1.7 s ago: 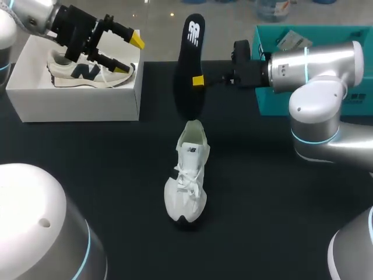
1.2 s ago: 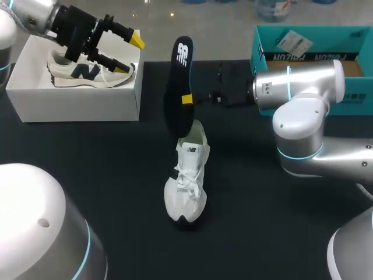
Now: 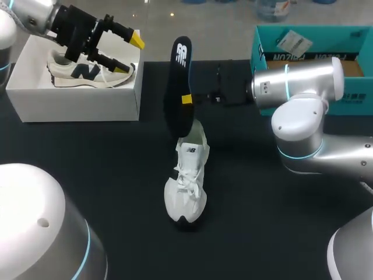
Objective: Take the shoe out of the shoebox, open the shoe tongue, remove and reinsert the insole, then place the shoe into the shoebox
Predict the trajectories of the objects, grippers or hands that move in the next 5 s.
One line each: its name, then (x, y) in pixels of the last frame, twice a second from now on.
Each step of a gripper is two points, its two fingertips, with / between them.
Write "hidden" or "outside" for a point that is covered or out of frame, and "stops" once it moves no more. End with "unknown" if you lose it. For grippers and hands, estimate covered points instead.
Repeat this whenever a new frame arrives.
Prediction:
black insole with white logo: (178, 90) (176, 99) (175, 106) (176, 108) (177, 108) (182, 103) (186, 98) (188, 99) (191, 106) (192, 113) (191, 120)
robot's right gripper: (182, 100)/(183, 100) (179, 111)/(180, 111) (181, 113)/(181, 113) (185, 106)/(185, 106) (181, 117)/(182, 117) (189, 111)/(189, 111) (190, 107)/(191, 107) (191, 108)/(192, 108) (195, 115)/(196, 114) (192, 128)/(193, 127) (192, 140)/(192, 140)

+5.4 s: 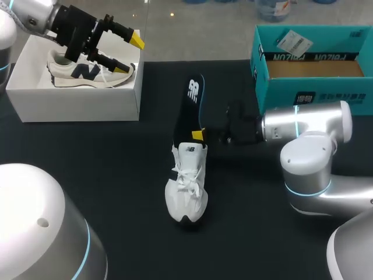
black insole with white logo: (190, 125) (190, 131) (190, 134) (191, 134) (191, 136) (191, 141) (190, 145) (190, 151) (189, 157) (190, 158) (189, 162)
robot's right gripper: (193, 136)/(193, 135) (194, 140)/(194, 140) (191, 143)/(194, 140) (193, 133)/(195, 130) (194, 138)/(194, 138) (191, 144)/(192, 143) (193, 130)/(194, 128) (188, 144)/(188, 144) (185, 144)/(188, 141) (187, 131)/(188, 130) (189, 140)/(189, 140)

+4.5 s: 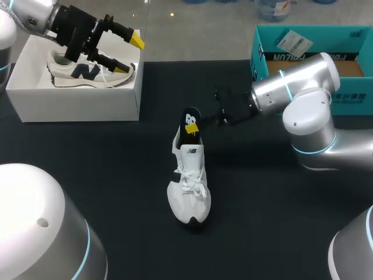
black insole with white logo: (190, 158) (189, 162) (188, 165) (190, 164) (191, 163) (191, 164) (190, 166) (190, 169) (190, 169) (190, 171) (191, 173)
robot's right gripper: (187, 131)/(188, 130) (189, 140)/(189, 140) (182, 140)/(183, 139) (185, 140)/(188, 138) (187, 140)/(189, 138) (188, 136)/(188, 136) (185, 141)/(185, 141) (183, 146)/(184, 147) (181, 140)/(185, 141) (182, 142)/(183, 143) (183, 150)/(183, 150)

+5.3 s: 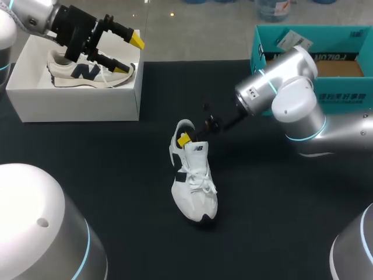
robot's right gripper: (180, 145)/(183, 146) (182, 140)/(186, 141) (182, 143)/(183, 143) (180, 148)/(181, 149) (176, 139)/(185, 140) (183, 129)/(195, 133) (191, 130)/(191, 130) (191, 128)/(191, 128) (187, 128)/(187, 128) (187, 131)/(187, 131) (188, 143)/(188, 143)

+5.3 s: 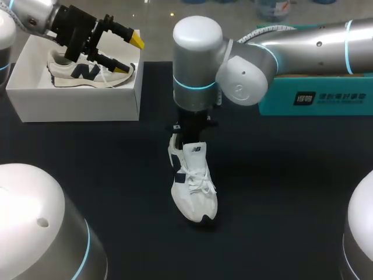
robot's right gripper: (190, 149)/(190, 149) (187, 154)/(187, 154) (190, 149)/(190, 149) (188, 153)/(188, 153) (186, 152)/(186, 152) (188, 159)/(188, 159) (189, 148)/(189, 148) (190, 152)/(190, 152) (192, 153)/(192, 153) (184, 157)/(197, 155) (175, 157)/(203, 153)

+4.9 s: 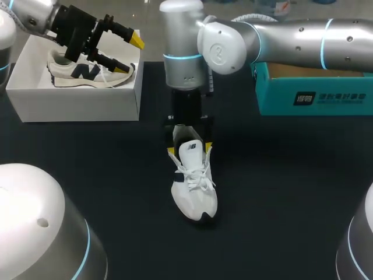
robot's right gripper: (175, 157)/(203, 153) (173, 158)/(202, 153) (174, 161)/(204, 157) (181, 159)/(197, 156) (189, 159)/(189, 159) (188, 151)/(188, 151) (186, 148)/(186, 148) (190, 138)/(190, 138) (188, 129)/(188, 129) (184, 125)/(180, 116) (184, 131)/(177, 115)

